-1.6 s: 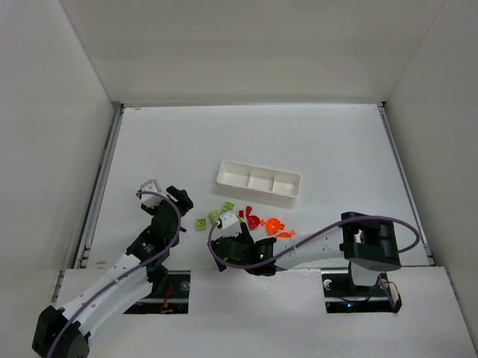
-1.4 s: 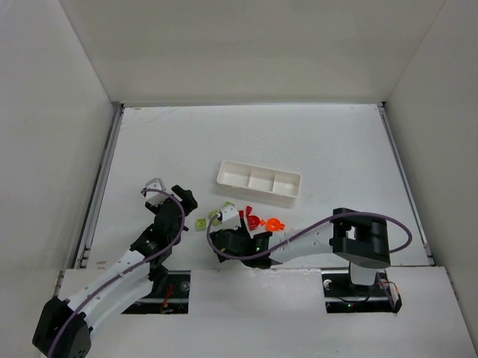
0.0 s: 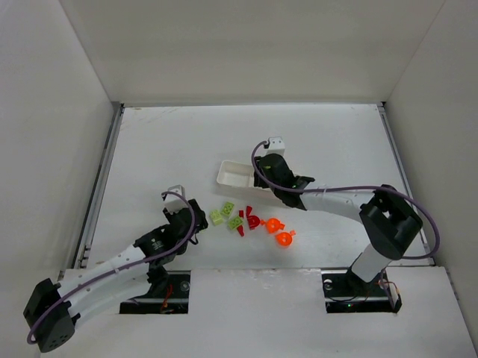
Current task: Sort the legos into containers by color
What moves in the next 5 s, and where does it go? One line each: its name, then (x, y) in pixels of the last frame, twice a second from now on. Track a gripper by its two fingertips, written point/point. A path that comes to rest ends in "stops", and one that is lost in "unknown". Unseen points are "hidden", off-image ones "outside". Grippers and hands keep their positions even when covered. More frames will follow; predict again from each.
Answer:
robot's left gripper: (189, 215)/(202, 212) (190, 224)/(205, 220) (195, 223)/(202, 221) (198, 199)/(206, 198) (250, 170)/(258, 170) (259, 174)/(266, 174) (255, 172)/(266, 173) (239, 176)/(252, 176) (215, 205)/(231, 205) (214, 219)/(230, 220) (218, 227)/(234, 228)
robot's right gripper: (255, 173)/(266, 172) (255, 166)/(271, 164) (252, 176)/(268, 172) (262, 173)/(275, 171) (289, 164)/(293, 165) (292, 165)/(303, 168) (277, 210)/(298, 210) (277, 232)/(299, 231) (278, 238)/(290, 237) (276, 220)/(288, 219) (281, 174)/(292, 174)

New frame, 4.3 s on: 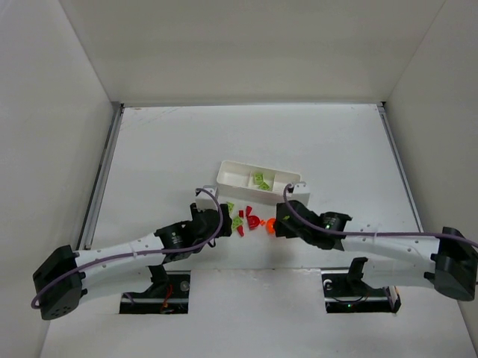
red wedge piece: (240, 230) (240, 230) (240, 230) hidden hidden (235, 201) hidden hidden (235, 176) stops
robot's left gripper: (214, 218)/(230, 220) (218, 226)/(233, 228) (221, 227)/(237, 229) (229, 232)/(242, 233) (239, 230)/(245, 231) (238, 228)/(243, 228) (229, 173)/(233, 172) (229, 169)/(238, 168) (204, 188)/(217, 186) (188, 198)/(203, 194) (188, 199)/(204, 195)
robot's right gripper: (276, 225)/(287, 224) (281, 174)/(293, 174) (279, 173)/(294, 173) (279, 174)/(295, 175) (278, 181)/(293, 182) (279, 186)/(293, 187) (277, 186)/(290, 187) (253, 203)/(259, 201) (249, 225)/(261, 220) (247, 231)/(256, 228) (243, 225)/(256, 223)

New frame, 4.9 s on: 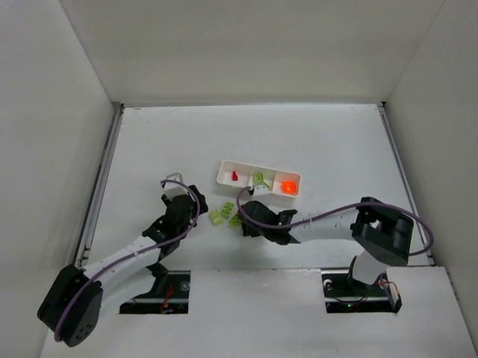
robot's left gripper: (187, 200)/(202, 196) (192, 198)/(207, 195) (194, 198)/(209, 195) (194, 197)/(209, 194) (194, 197)/(208, 194) (197, 207)/(209, 204) (205, 215)/(219, 214) (206, 215)/(219, 214) (205, 211)/(209, 210) (197, 211)/(214, 208) (199, 206)/(210, 203)
robot's right gripper: (243, 226)/(253, 224) (246, 218)/(253, 218) (248, 222)/(252, 222) (247, 217)/(251, 217) (237, 180)/(240, 180) (228, 178)/(237, 177) (235, 184)/(247, 182) (240, 219)/(258, 213) (233, 231)/(252, 222) (229, 231)/(248, 221) (228, 231)/(247, 221)

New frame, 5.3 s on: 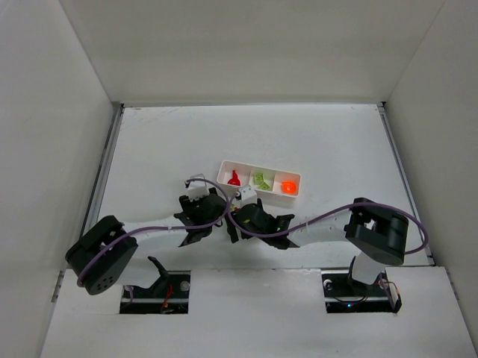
robot's left gripper: (196, 206)/(214, 202) (199, 204)/(211, 200) (194, 202)/(203, 199) (189, 199)/(198, 196) (216, 186)/(225, 184) (249, 170)/(258, 169) (254, 171)/(263, 171) (245, 172)/(259, 171) (217, 184)/(231, 182) (212, 207)/(226, 206) (212, 214)/(226, 214)
robot's right gripper: (228, 229)/(247, 220) (227, 231)/(246, 221) (228, 228)/(246, 220) (229, 222)/(241, 217) (249, 190)/(262, 187) (282, 184)/(294, 185) (281, 184)/(293, 184) (277, 186)/(289, 186) (259, 182)/(272, 181) (256, 183)/(271, 182) (262, 178)/(278, 177)

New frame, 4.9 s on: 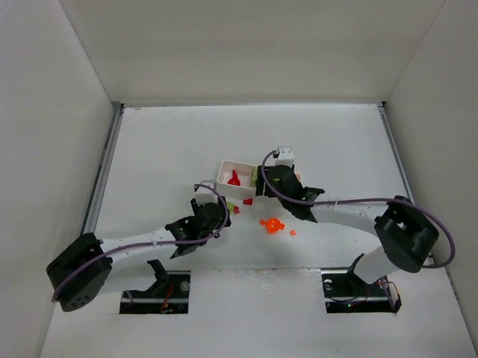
green rectangular brick: (227, 210) (227, 210) hidden hidden hidden hidden hidden hidden (267, 182) stops
robot's left gripper: (213, 211)/(228, 211) (215, 212)/(229, 212) (219, 206)/(234, 207) (221, 201)/(237, 200) (224, 201)/(233, 200) (247, 179)/(256, 179) (263, 175)/(271, 176) (256, 176)/(271, 179) (243, 171)/(254, 172) (235, 201)/(245, 202) (236, 203)/(244, 204)
robot's right gripper: (257, 182)/(274, 180) (267, 188)/(283, 186) (263, 190)/(279, 189) (262, 192)/(278, 190) (263, 193)/(278, 191) (291, 183)/(292, 183) (296, 182)/(301, 183) (294, 183)/(302, 184) (289, 187)/(296, 188) (270, 202)/(280, 201) (267, 218)/(283, 215)

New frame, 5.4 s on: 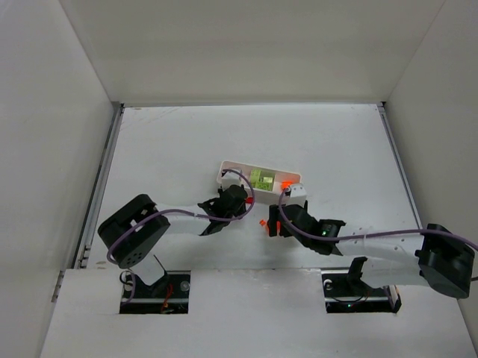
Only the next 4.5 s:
round orange piece: (273, 225) hidden hidden hidden hidden (281, 183) stops
robot's left gripper: (238, 201)/(244, 201) (232, 195)/(237, 195) (225, 172)/(230, 172) (230, 168)/(235, 167) (225, 168)/(237, 167) (232, 197)/(246, 198) (241, 200)/(254, 201) (246, 198)/(254, 199) (230, 178)/(238, 177) (219, 170)/(234, 168)
robot's right gripper: (268, 223)/(287, 219) (265, 226)/(281, 222) (266, 226)/(277, 223) (268, 207)/(279, 206) (279, 180)/(291, 180) (277, 178)/(294, 178) (277, 192)/(288, 191) (268, 215)/(281, 212) (266, 218)/(279, 216) (259, 221)/(272, 218)

